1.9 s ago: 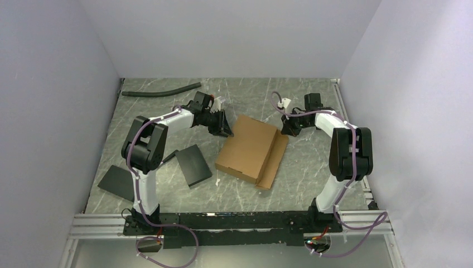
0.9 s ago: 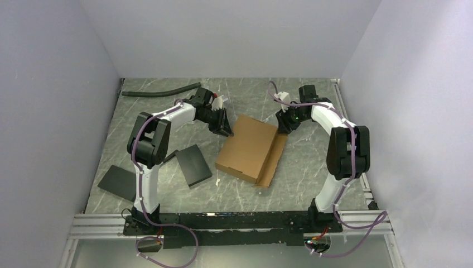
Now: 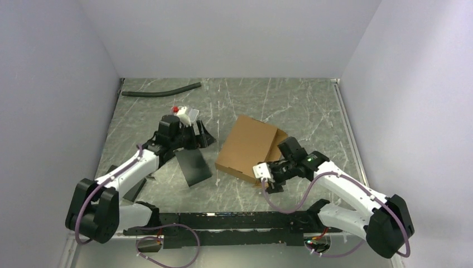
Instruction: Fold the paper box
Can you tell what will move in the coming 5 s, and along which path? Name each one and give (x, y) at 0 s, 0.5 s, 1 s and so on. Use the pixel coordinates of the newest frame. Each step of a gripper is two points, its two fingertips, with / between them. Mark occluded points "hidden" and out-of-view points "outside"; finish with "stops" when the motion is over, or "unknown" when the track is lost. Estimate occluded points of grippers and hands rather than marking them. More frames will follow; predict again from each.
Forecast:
brown cardboard box: (251, 150) (251, 150) (251, 149) (253, 147) (255, 145) (256, 144) (257, 143) stops
robot's left gripper: (202, 142)/(215, 140) (206, 153)/(218, 149) (211, 157)/(223, 154) (213, 156)/(225, 153) (220, 155)/(233, 156) (225, 154)/(235, 154) stops
robot's right gripper: (263, 191)/(258, 176) (260, 194)/(256, 186) (258, 188)/(258, 187) (263, 186)/(263, 186) (268, 183)/(268, 183) (272, 179)/(272, 179) (275, 178)/(275, 178) (275, 175)/(275, 175) (276, 173)/(276, 173) (278, 167)/(278, 167) (278, 166)/(278, 166)

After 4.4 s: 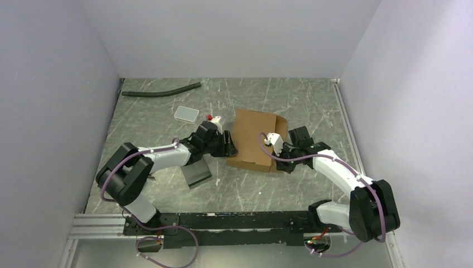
robot's left gripper: (227, 152)/(237, 152) (228, 152)/(237, 152) (228, 152)/(237, 151) (228, 152)/(237, 151) (228, 151)/(238, 151) (229, 151)/(239, 151) (231, 150)/(241, 149) (217, 141)/(231, 141) (217, 160)/(222, 160) (236, 171)/(240, 170) (223, 143)/(228, 141)
robot's right gripper: (278, 168)/(278, 168) (278, 167)/(278, 167) (272, 165)/(272, 165) (277, 155)/(281, 148) (294, 144)/(296, 144) (287, 141)/(289, 142) (277, 141)/(279, 141) (284, 129)/(299, 121) (267, 100)/(276, 93) (258, 114)/(263, 111) (276, 131)/(283, 129)

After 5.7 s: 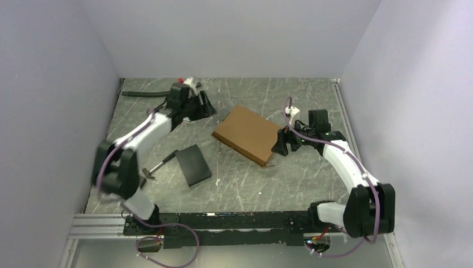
robot's left gripper: (206, 115)/(216, 112) (206, 159)/(217, 154) (225, 163)/(236, 157) (232, 156)/(243, 149) (229, 147)/(241, 141) (207, 148)/(221, 149) (238, 166)/(246, 181) (248, 162)/(251, 176) (249, 165)/(251, 175) (245, 165)/(248, 177) (246, 166)/(248, 177)
robot's right gripper: (271, 149)/(281, 141) (270, 131)/(278, 117) (275, 127)/(286, 124) (279, 137)/(285, 136) (277, 149)/(285, 148) (280, 143)/(288, 131) (276, 153)/(281, 139) (276, 155)/(280, 141) stops

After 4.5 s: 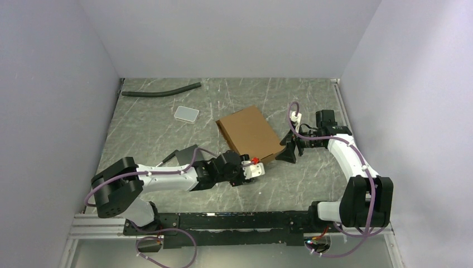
robot's right gripper: (275, 157)/(280, 144) (275, 158)/(280, 144) (275, 156)/(279, 144) (274, 148)/(283, 139) stops

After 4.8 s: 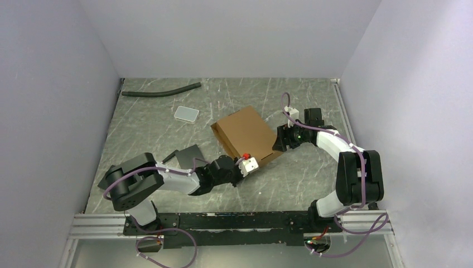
robot's left gripper: (248, 171)/(250, 174) (252, 172)/(253, 176) (253, 173)/(253, 173) (247, 173)/(247, 173) (246, 174)/(246, 174) (245, 174)/(245, 174) (245, 172)/(245, 172) (246, 171)/(246, 171) (249, 169)/(249, 169) (243, 160)/(248, 166) (209, 159)/(226, 159)

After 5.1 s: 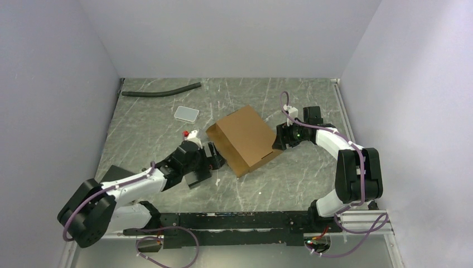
robot's left gripper: (209, 163)/(226, 160) (212, 148)/(224, 140) (218, 135)/(224, 128) (221, 129)/(226, 125) (217, 142)/(229, 134) (224, 156)/(238, 149) (243, 159)/(246, 157) (236, 163)/(250, 156) (212, 135)/(225, 127) (225, 123)/(226, 123) (211, 132)/(224, 126)

